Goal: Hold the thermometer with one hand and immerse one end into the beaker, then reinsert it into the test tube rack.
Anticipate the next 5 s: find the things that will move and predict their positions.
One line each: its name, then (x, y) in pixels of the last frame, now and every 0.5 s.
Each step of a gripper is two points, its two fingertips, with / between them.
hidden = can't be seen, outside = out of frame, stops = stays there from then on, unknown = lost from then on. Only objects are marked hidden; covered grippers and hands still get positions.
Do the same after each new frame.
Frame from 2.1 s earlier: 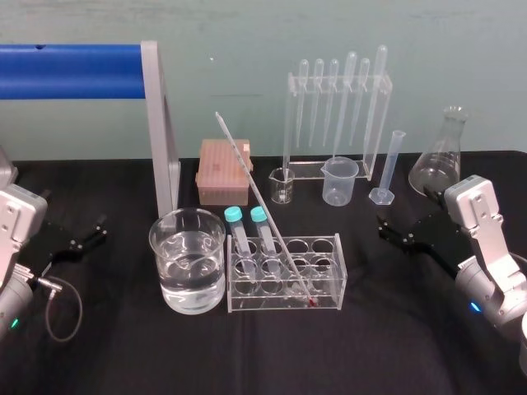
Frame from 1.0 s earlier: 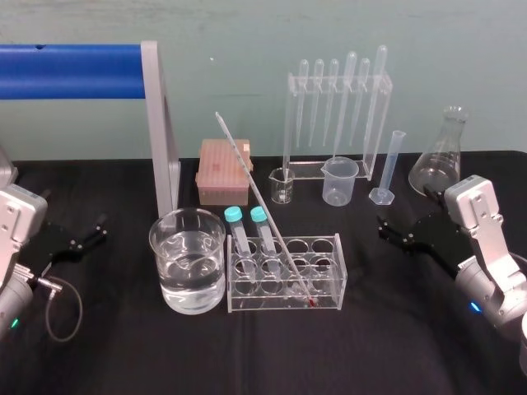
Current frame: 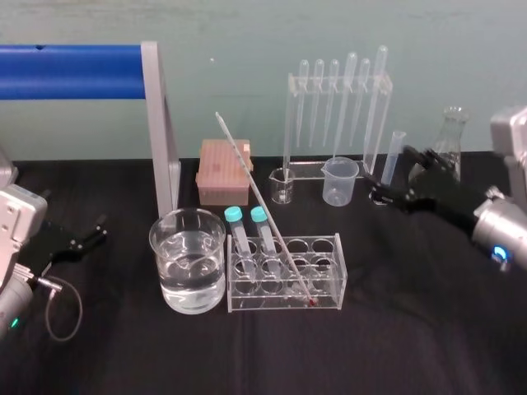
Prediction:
glass thermometer with red bulb: (266, 211) (266, 211) (266, 211) (266, 211) (266, 211) (266, 211) (266, 207) (260, 188) (237, 118) (214, 73) (191, 128)
robot's right gripper: (367, 175)/(404, 151) (276, 165)/(299, 134) (233, 188)/(255, 157) (226, 190)/(249, 159) (228, 186)/(246, 162) (235, 178)/(242, 169) (240, 175)/(242, 173) (242, 158)/(244, 155) (254, 82)/(256, 79) (189, 20)/(191, 16) (157, 102)/(158, 100)

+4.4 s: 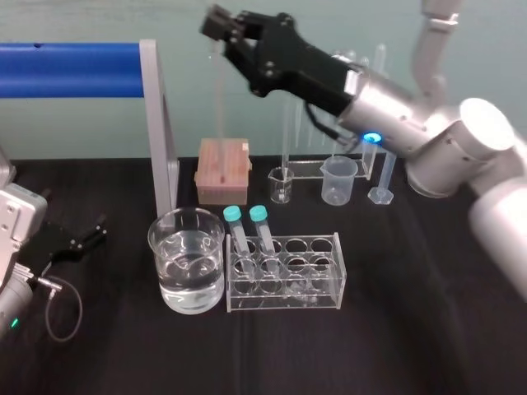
glass thermometer with red bulb: (218, 62) (195, 117) (172, 172) (174, 180) (175, 187) (174, 190) (173, 192) (172, 194) (173, 196) stops
robot's right gripper: (203, 16)/(204, 13) (157, 87)/(158, 84) (155, 134)/(157, 131) (156, 148)/(157, 145) (155, 153)/(156, 150) (153, 157)/(154, 154) (152, 158)/(153, 155) (152, 160)/(153, 157) (152, 162)/(153, 159) stops

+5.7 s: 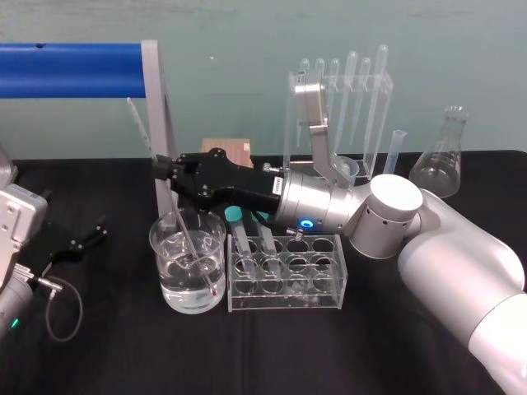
glass thermometer with red bulb: (172, 198) (172, 200) (173, 201) (173, 201) (172, 203) (171, 204) (170, 204) (171, 180) (175, 123) (273, 45) (297, 141)
robot's right gripper: (152, 165)/(153, 162) (151, 167)/(152, 164) (152, 167)/(153, 164) (152, 167)/(154, 164) (151, 170)/(152, 167) (150, 171)/(152, 168) (149, 170)/(151, 167) (149, 171)/(151, 168) (161, 88)/(162, 85) outside (290, 103)/(292, 100)

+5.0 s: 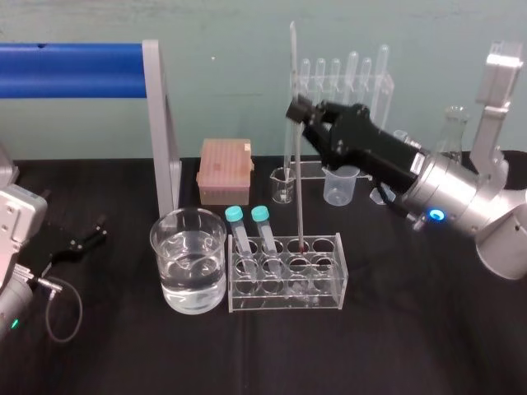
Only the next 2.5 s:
glass thermometer with red bulb: (297, 141) (287, 164) (278, 191) (275, 202) (267, 210) (265, 211)
robot's right gripper: (290, 103)/(292, 100) (278, 123)/(280, 120) (266, 155)/(268, 152) (259, 168)/(261, 166) (254, 171)/(261, 161) (247, 178)/(266, 152)

